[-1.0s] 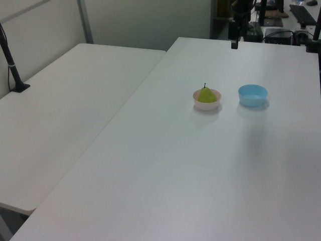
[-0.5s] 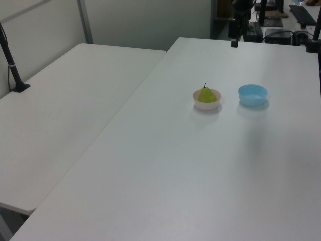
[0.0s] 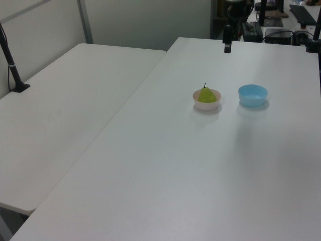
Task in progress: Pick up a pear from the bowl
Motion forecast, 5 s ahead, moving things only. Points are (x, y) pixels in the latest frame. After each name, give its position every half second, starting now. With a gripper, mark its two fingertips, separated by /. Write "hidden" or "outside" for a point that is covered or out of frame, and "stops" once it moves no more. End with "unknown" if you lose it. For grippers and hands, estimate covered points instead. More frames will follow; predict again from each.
green pear: (207, 97) (207, 97) (207, 97) (207, 97) (207, 97) (207, 96) (206, 86) (207, 69) (212, 61) (215, 64) (214, 72)
gripper: (234, 40)/(228, 52) (222, 55)/(217, 67) (215, 71)/(210, 83) (211, 85)/(206, 95) (211, 90)/(207, 100) (209, 94)/(206, 101) (209, 81)/(205, 88) (208, 65)/(205, 72) (219, 53)/(216, 60) (218, 63)/(215, 70) (217, 69)/(214, 77)

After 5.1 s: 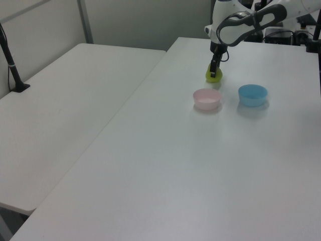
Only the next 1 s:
gripper: (217, 68)/(213, 77) (215, 54)/(211, 64) (220, 48)/(214, 59)

